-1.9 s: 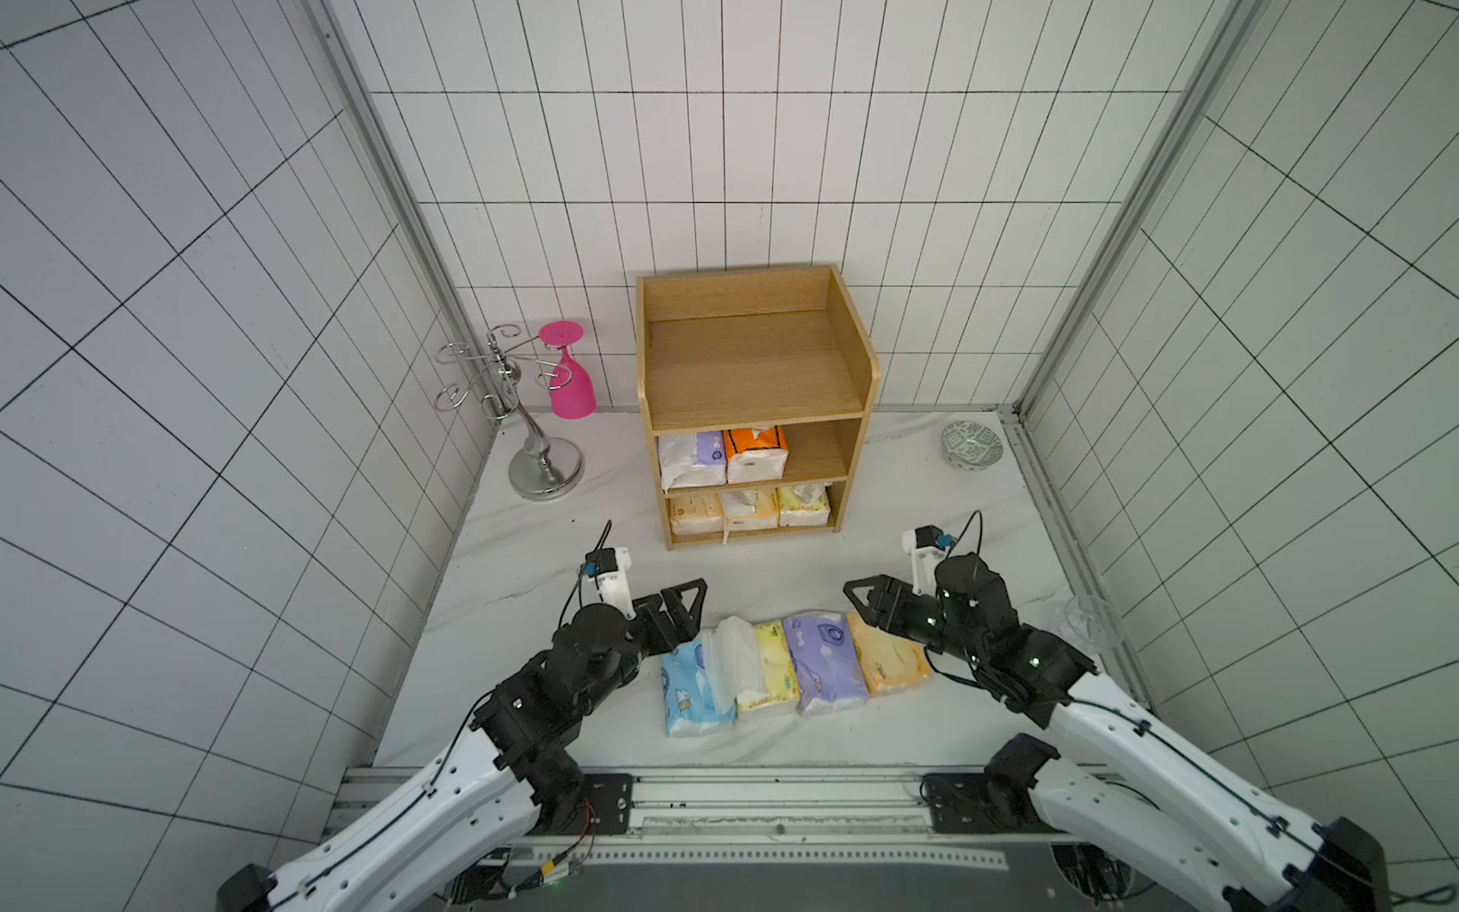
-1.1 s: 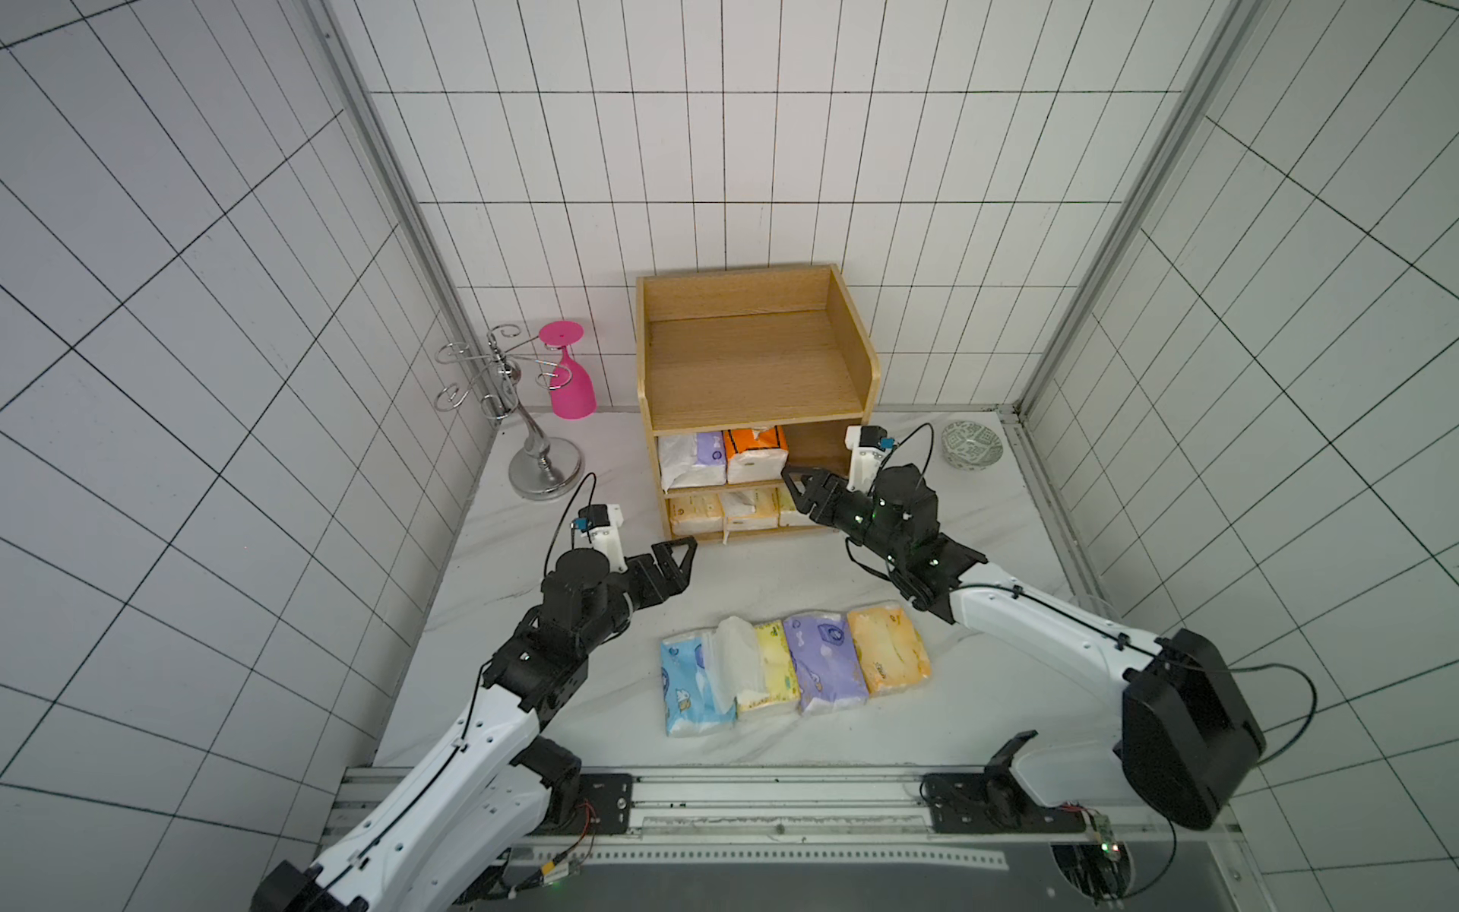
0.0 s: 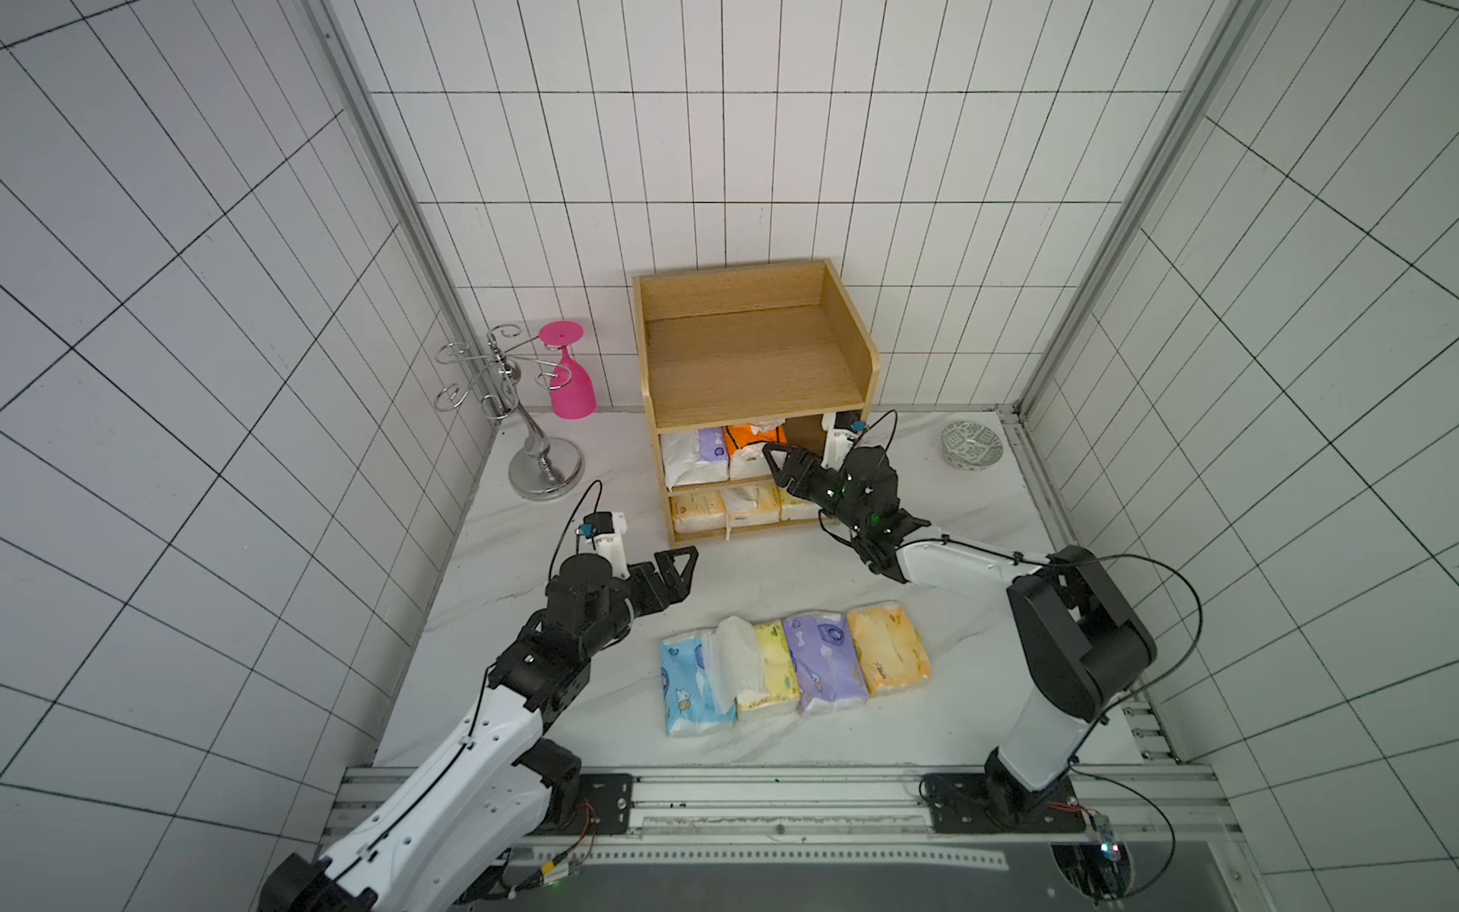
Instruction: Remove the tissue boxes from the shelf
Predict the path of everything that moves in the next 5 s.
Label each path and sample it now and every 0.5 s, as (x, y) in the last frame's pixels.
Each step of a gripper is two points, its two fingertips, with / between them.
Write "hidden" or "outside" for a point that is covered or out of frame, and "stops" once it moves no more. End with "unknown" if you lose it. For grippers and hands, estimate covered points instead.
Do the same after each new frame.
orange tissue pack: (755, 442) (769, 448) (803, 487) (829, 549) (817, 564) (815, 565) (844, 578) (812, 571) (814, 578) stops
robot's left gripper: (652, 565)/(694, 551) (651, 565)/(691, 552) (677, 582)/(713, 569) (688, 591)/(728, 578) (686, 590)/(727, 578) (686, 591)/(727, 578) (684, 588)/(724, 577) (679, 588)/(720, 576) (673, 591)/(715, 579) (650, 580)/(692, 566) (635, 569)/(677, 550)
robot's right gripper: (767, 445)/(786, 453) (783, 455)/(786, 456) (830, 511)/(833, 511) (855, 579)/(859, 579) (838, 583)/(842, 583) (832, 592)/(836, 593) (867, 605)/(871, 605) (831, 590)/(834, 590) (837, 603)/(860, 606) (833, 580)/(857, 584) (754, 487)/(776, 490)

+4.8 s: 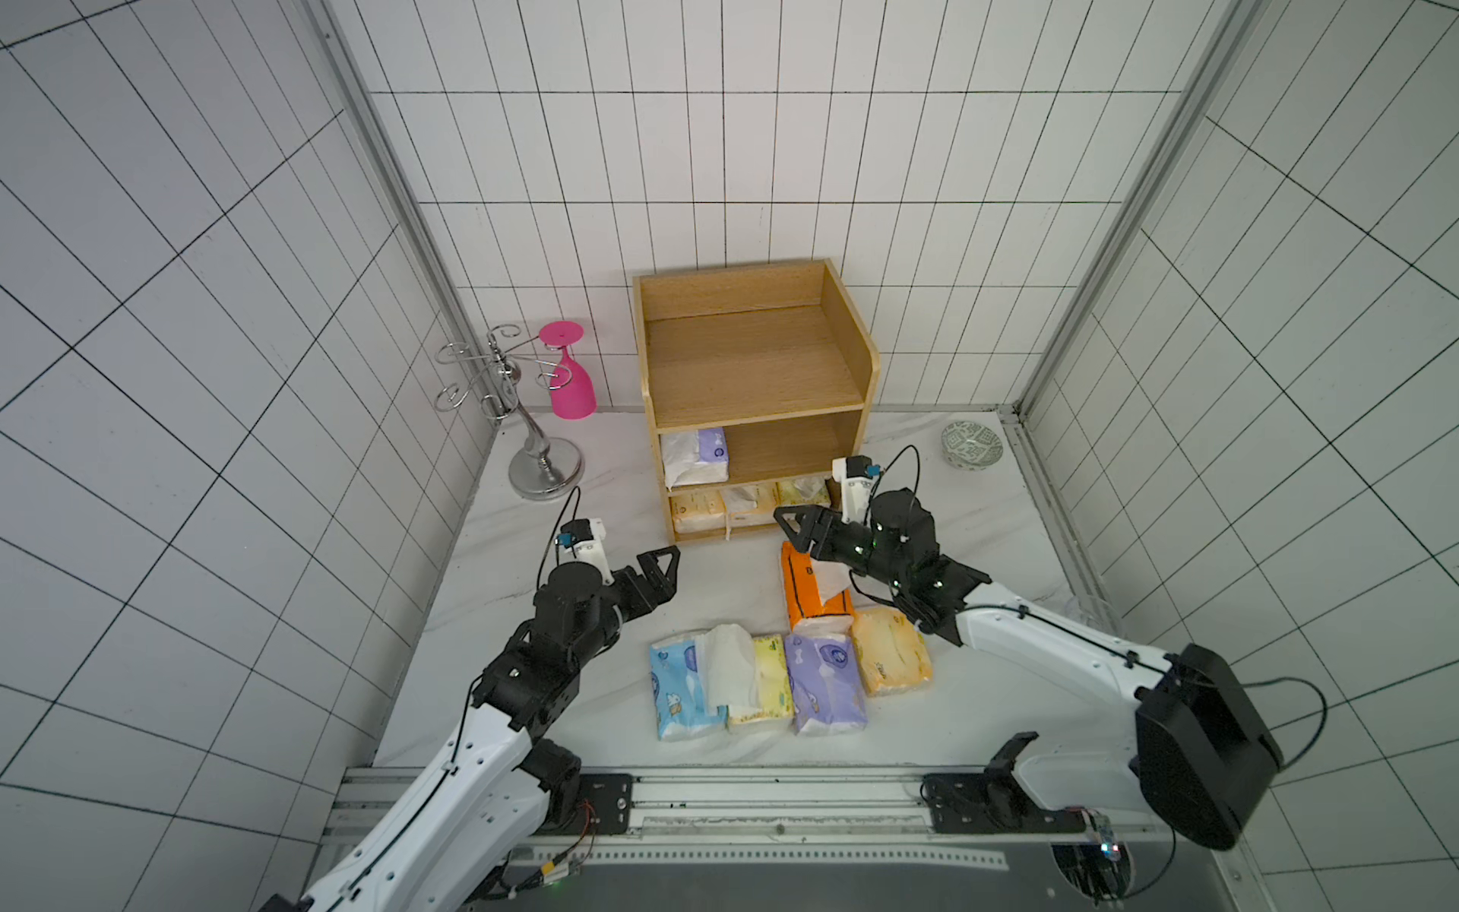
lavender and white tissue pack: (695, 451) (695, 451) (696, 451) (697, 449) (708, 480) (718, 516) (729, 565) (734, 580) (725, 581) (712, 584) (707, 586)
robot's left gripper: (635, 570)/(677, 551) (634, 571)/(675, 552) (631, 581)/(673, 563) (621, 591)/(663, 573) (616, 597)/(661, 579) (627, 600)/(668, 582) (629, 601)/(669, 582) (627, 603)/(667, 586) (629, 605)/(669, 589) stops
robot's right gripper: (774, 512)/(795, 516) (729, 469)/(750, 471) (711, 466)/(732, 469) (720, 469)/(722, 469) (728, 497)/(730, 497) (756, 551)/(757, 551) (753, 591)/(755, 591) (749, 600)/(753, 599) (742, 580)/(766, 575) (709, 587)/(734, 585) (714, 567)/(741, 566)

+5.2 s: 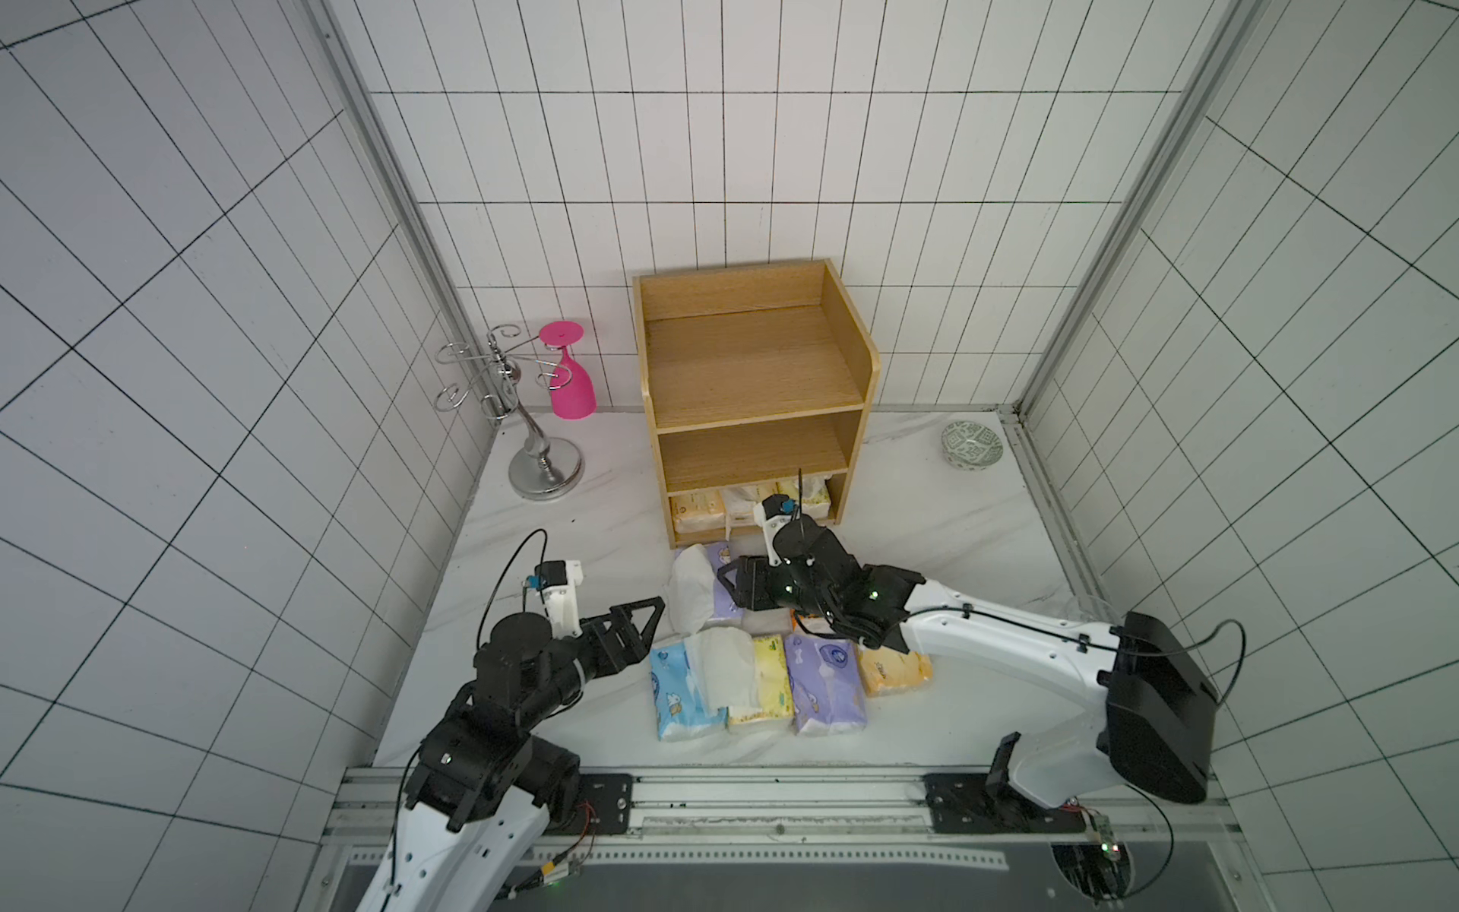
orange tissue pack: (816, 584) (816, 584) (816, 584) (816, 584) (817, 584) (818, 585) (819, 587) (823, 591) (834, 607) (846, 622) (846, 622)
purple tissue pack: (825, 682) (825, 682) (825, 682) (825, 682) (825, 682) (825, 682) (825, 683) (826, 688) (828, 706) (830, 725) (830, 725)
robot's left gripper: (622, 615)/(662, 602) (622, 616)/(664, 601) (633, 610)/(677, 593) (632, 571)/(677, 557) (636, 543)/(683, 530) (640, 538)/(687, 526) (659, 514)/(702, 504) (672, 497)/(714, 486) (665, 494)/(709, 486) (656, 509)/(703, 502) (646, 499)/(693, 490)
robot's right gripper: (718, 574)/(746, 572) (730, 596)/(759, 593) (760, 553)/(788, 553) (798, 516)/(822, 522) (746, 514)/(767, 519) (742, 502)/(762, 508) (784, 509)/(807, 515) (793, 567)/(818, 568) (831, 593)/(862, 591) (855, 559)/(888, 559) (823, 541)/(845, 546)

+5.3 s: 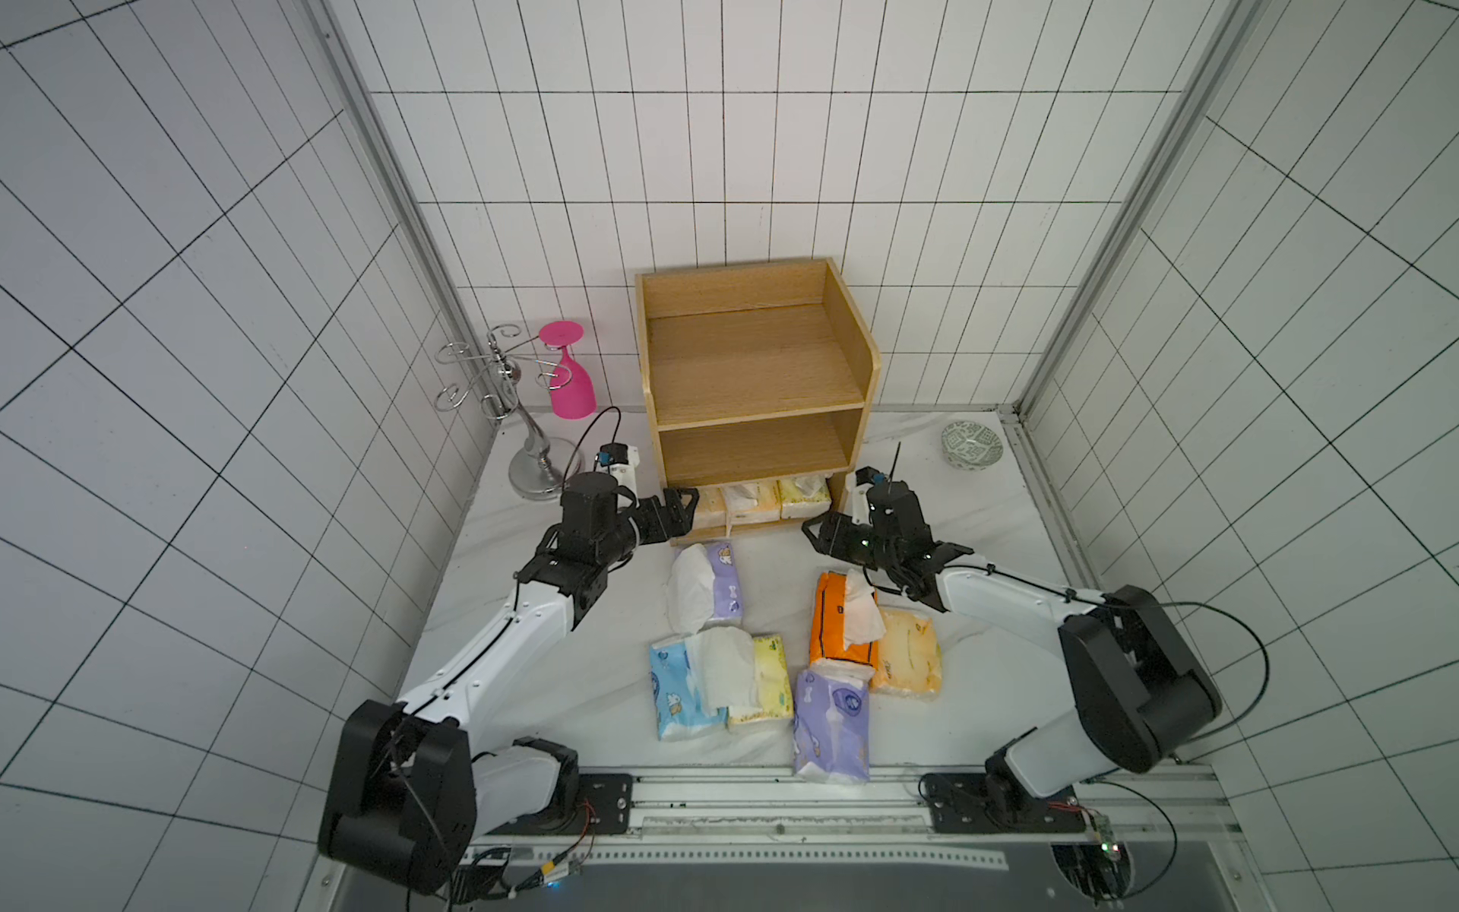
peach tissue pack with white tissue: (752, 499) (752, 499) (750, 496) (750, 497) (754, 508) (759, 546) (766, 577) stops
robot's left gripper: (651, 502)/(696, 494) (660, 503)/(704, 497) (661, 502)/(705, 496) (664, 502)/(707, 497) (664, 502)/(707, 497) (663, 502)/(706, 497) (659, 501)/(704, 496) (656, 494)/(699, 487) (659, 465)/(697, 455) (669, 452)/(706, 442) (672, 445)/(710, 435)
robot's right gripper: (803, 526)/(823, 533) (778, 512)/(795, 522) (766, 504)/(782, 515) (772, 506)/(773, 507) (780, 517)/(782, 518) (792, 565)/(794, 566) (791, 598)/(801, 600) (813, 562)/(837, 569) (797, 523)/(813, 529) (761, 499)/(777, 506) (736, 479)/(752, 486)

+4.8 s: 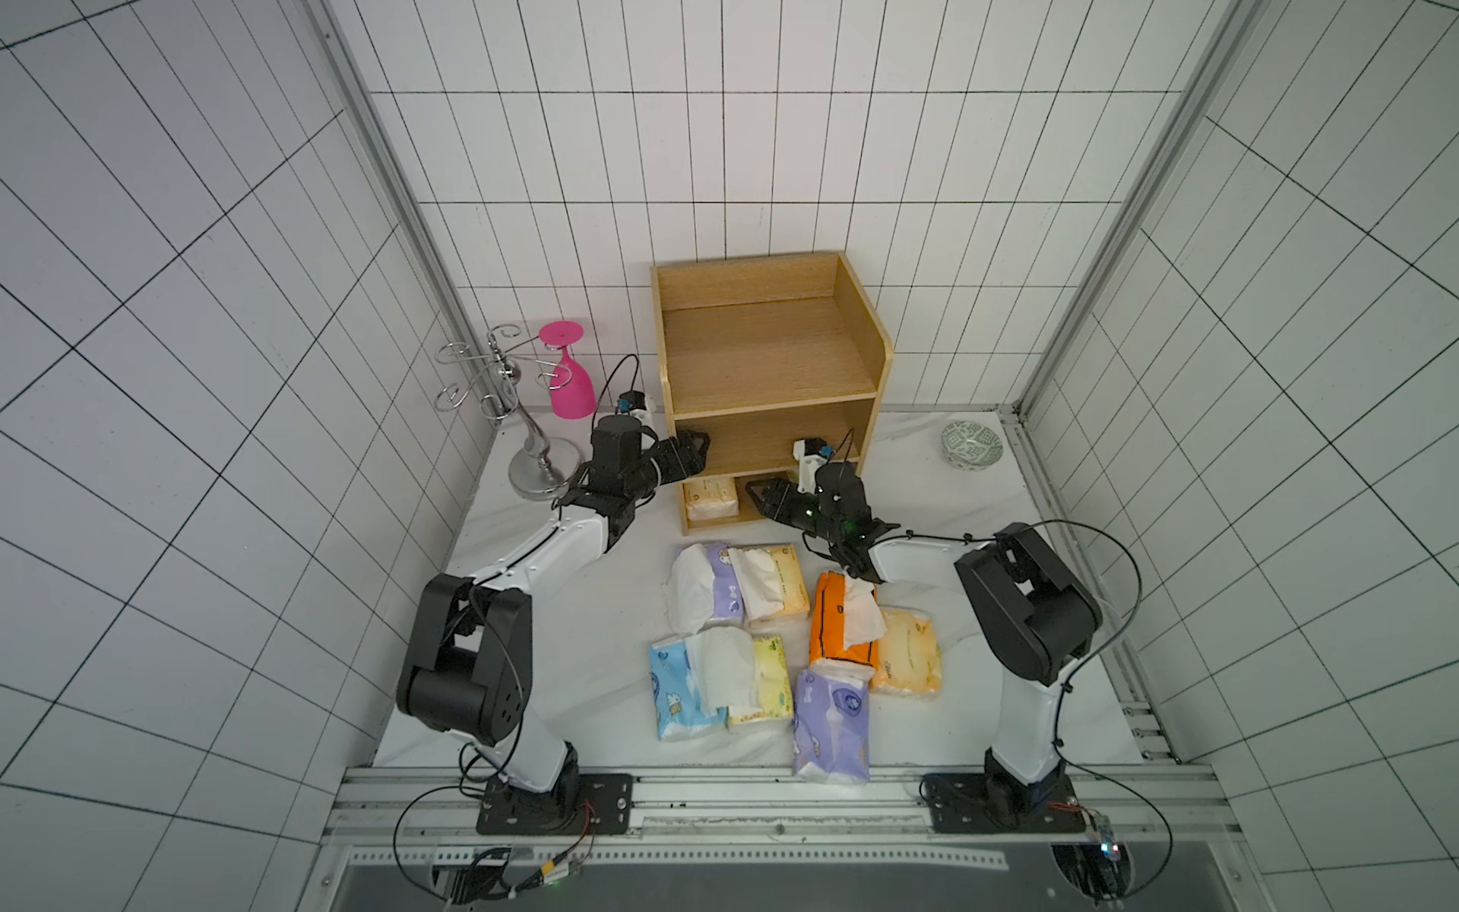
peach tissue pack: (711, 492) (711, 492) (711, 492) (711, 492) (711, 492) (711, 492) (712, 492) (721, 495) (748, 505) (819, 513) (891, 528)
robot's right gripper: (746, 486)/(763, 493) (732, 478)/(748, 484) (729, 484)/(746, 489) (740, 528)/(758, 532) (744, 514)/(762, 520) (732, 500)/(748, 506) (727, 495)/(735, 498) (741, 514)/(744, 515) (763, 510)/(767, 510) (836, 518)/(839, 518) (932, 534)/(935, 536)

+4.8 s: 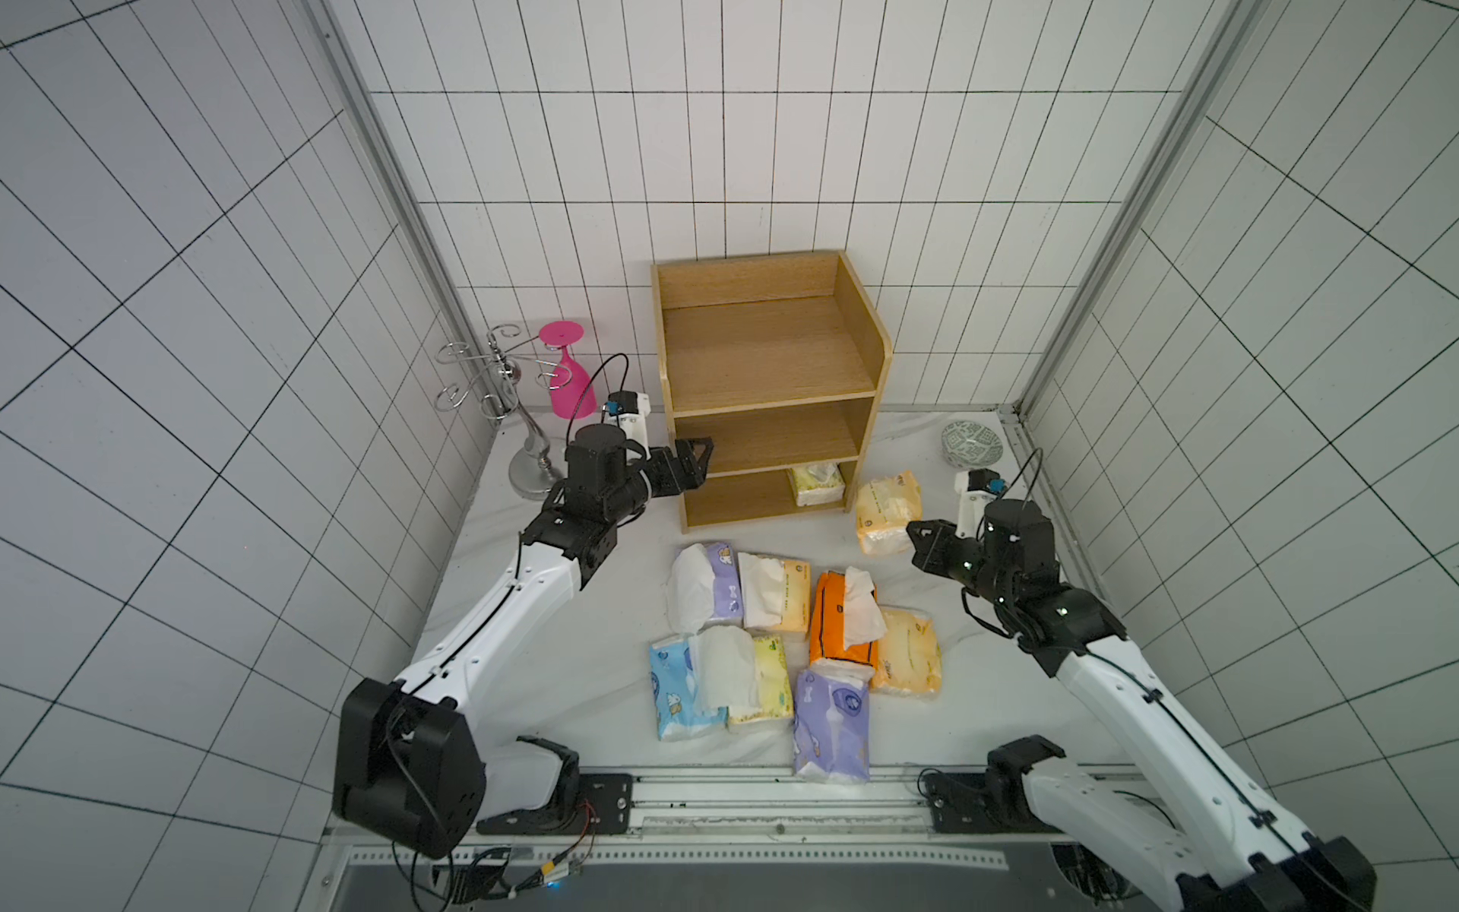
peach tissue pack: (889, 513) (894, 549) stops
robot's left gripper: (666, 451)/(711, 443) (666, 454)/(712, 447) (667, 460)/(713, 454) (662, 473)/(709, 466) (665, 473)/(713, 466) (666, 477)/(714, 470) (667, 482)/(715, 476) (662, 484)/(711, 478) (671, 478)/(717, 474) stops
robot's right gripper: (908, 527)/(912, 528) (914, 564)/(918, 566) (905, 561)/(941, 579) (859, 649)/(875, 649) (855, 723)/(877, 722) (848, 707)/(856, 708) (838, 683)/(846, 684) (849, 666)/(884, 670) (843, 526)/(865, 536) (815, 498)/(835, 515) (811, 488)/(829, 507)

